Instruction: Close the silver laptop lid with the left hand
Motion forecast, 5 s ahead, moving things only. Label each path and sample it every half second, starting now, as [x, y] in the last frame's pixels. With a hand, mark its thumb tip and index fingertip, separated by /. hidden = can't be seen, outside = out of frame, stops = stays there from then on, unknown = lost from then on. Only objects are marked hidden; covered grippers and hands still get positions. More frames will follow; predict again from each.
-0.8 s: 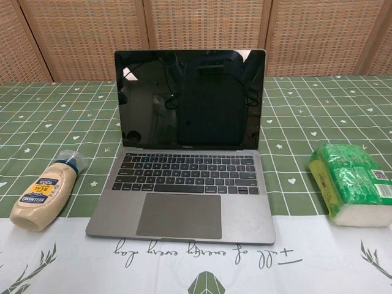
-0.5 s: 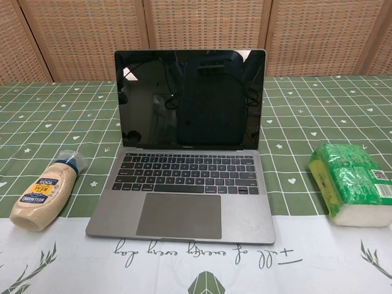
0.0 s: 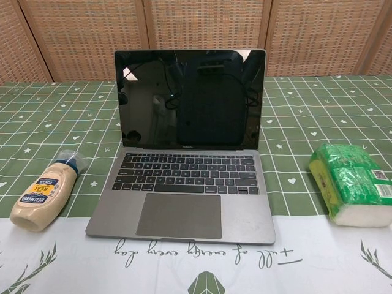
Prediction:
silver laptop: [186, 148] [186, 148] [186, 148] [186, 148] [186, 148] [185, 147] [183, 151] [182, 166] [182, 189] [182, 196] [182, 197]
left robot hand: outside outside outside [119, 9]/[154, 17] [175, 24]/[196, 41] [187, 31]/[198, 54] [189, 36]/[195, 64] [186, 61]/[188, 92] [180, 115]/[181, 146] [181, 159]/[180, 190] [178, 175]/[176, 206]

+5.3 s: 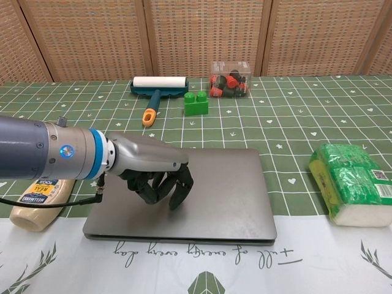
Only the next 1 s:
left robot hand: [173, 178]/[171, 208] [160, 178]/[192, 159] [27, 137]/[51, 62]

